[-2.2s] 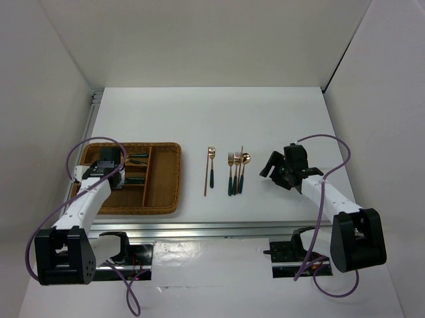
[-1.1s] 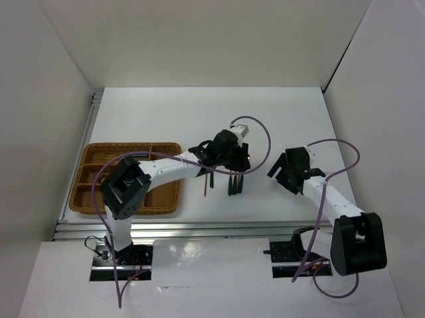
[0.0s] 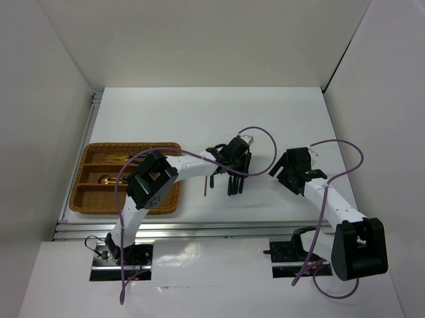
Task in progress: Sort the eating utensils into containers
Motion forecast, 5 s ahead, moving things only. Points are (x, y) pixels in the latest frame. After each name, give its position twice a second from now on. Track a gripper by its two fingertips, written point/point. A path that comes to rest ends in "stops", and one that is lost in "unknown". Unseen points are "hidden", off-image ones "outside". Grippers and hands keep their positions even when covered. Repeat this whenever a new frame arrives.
gold spoon with dark green handle: (244, 173) (246, 174) (242, 174) (185, 150) (129, 164) (122, 174) (122, 179) stops
robot's left gripper: (241, 174)/(247, 175) (244, 175)/(247, 176) (238, 177)/(239, 177) (187, 148)/(188, 147) (127, 166)/(128, 164) (118, 175)/(118, 173) (116, 181)/(117, 166) (141, 149)/(150, 138) (211, 155)/(222, 156) (210, 169)/(218, 170) (211, 171)/(217, 171)

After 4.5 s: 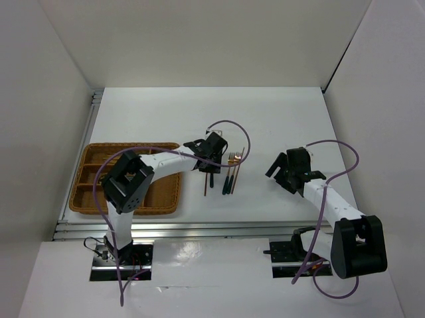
gold fork with dark green handle: (212, 167) (214, 166) (215, 166) (174, 142) (130, 167) (122, 183) (120, 193) (120, 197) stops
robot's left gripper: (209, 170)/(217, 170) (212, 170)/(217, 171) (213, 170)/(216, 170) (176, 147)/(178, 145) (135, 170)/(136, 168) (125, 187)/(125, 184) (122, 195)/(122, 186) (134, 171)/(140, 159) (211, 158)/(223, 159) (217, 174)/(226, 176) (221, 175)/(229, 176)

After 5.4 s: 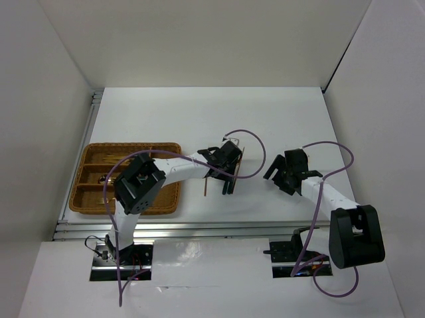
gold fork with dark green handle: (228, 174) (227, 173) (207, 166) (154, 164) (123, 182) (120, 193) (119, 201) (118, 205) stops
robot's left gripper: (223, 176)/(231, 178) (224, 177)/(228, 178) (207, 171)/(210, 171) (153, 168)/(155, 166) (125, 184)/(125, 181) (120, 192)/(121, 188) (121, 189)/(126, 173) (197, 151)/(210, 149) (224, 169)/(233, 172) (228, 175)/(236, 177) (228, 177)/(235, 179)

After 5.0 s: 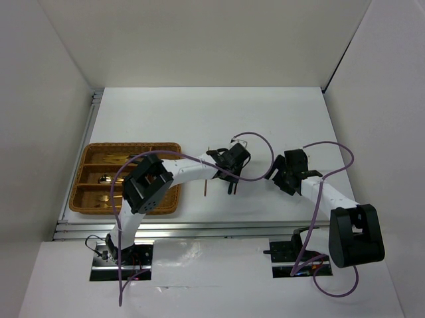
gold fork with dark green handle: (234, 173) (229, 172) (203, 167) (159, 160) (131, 179) (121, 192) (120, 197) stops
robot's left gripper: (228, 177)/(235, 179) (229, 176)/(232, 177) (204, 170)/(207, 169) (158, 167)/(160, 164) (128, 184)/(128, 181) (118, 196)/(119, 191) (121, 191)/(128, 174) (190, 148)/(205, 146) (200, 171)/(210, 172) stops

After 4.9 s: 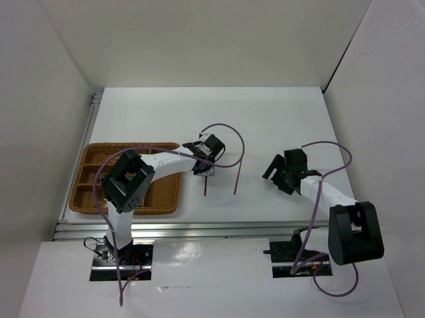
copper chopstick: (207, 172) (207, 170) (197, 163) (151, 168) (155, 160) (162, 172) (166, 178) stops
robot's left gripper: (202, 173)/(209, 173) (206, 172)/(207, 172) (200, 168)/(200, 168) (146, 166)/(146, 166) (155, 161)/(155, 160) (165, 172)/(165, 171) (166, 167)/(176, 165) (218, 166)/(229, 168) (229, 175)/(239, 177) (232, 179)/(240, 181) (234, 179)/(238, 180)

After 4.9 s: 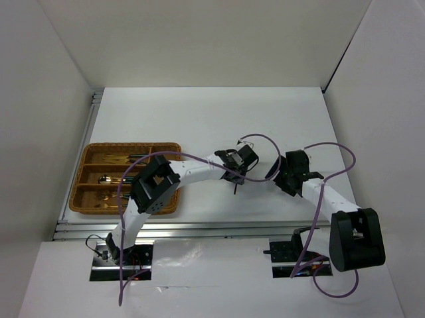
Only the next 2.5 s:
copper chopstick: (239, 171) (231, 168) (219, 162) (187, 158) (165, 159) (163, 169)
robot's left gripper: (233, 179)/(239, 181) (236, 179)/(237, 179) (219, 170)/(221, 171) (184, 165)/(185, 165) (162, 168)/(164, 168) (163, 178)/(165, 178)

